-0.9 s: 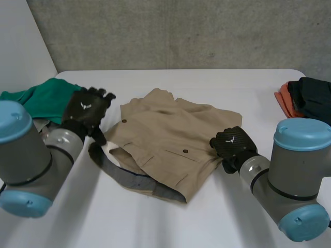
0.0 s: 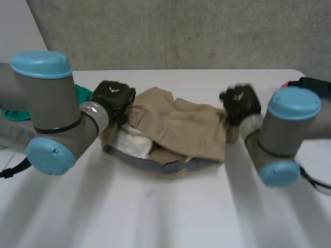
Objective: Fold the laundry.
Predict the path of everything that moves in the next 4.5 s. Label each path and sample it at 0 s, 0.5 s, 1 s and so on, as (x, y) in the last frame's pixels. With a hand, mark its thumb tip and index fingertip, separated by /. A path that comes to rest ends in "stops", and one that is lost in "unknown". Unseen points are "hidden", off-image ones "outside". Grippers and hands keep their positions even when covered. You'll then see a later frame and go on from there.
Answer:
khaki shorts: (168, 132) (181, 138) (189, 145) (188, 145) (183, 134) (173, 106) (163, 88) (167, 119) (168, 131) (165, 125)
left robot hand: (123, 123)/(132, 102) (157, 145)/(164, 113) (169, 158)/(179, 99) (139, 148)/(149, 111) (121, 142)/(131, 118) outside outside (111, 101)/(114, 58) (125, 159)/(134, 119) (134, 171)/(142, 144)
right robot hand: (228, 116)/(221, 97) (231, 110)/(226, 78) (239, 120)/(235, 78) (211, 182)/(208, 141) (194, 219)/(191, 178) outside outside (241, 105)/(228, 74) (232, 150)/(212, 118) (230, 153)/(213, 131)

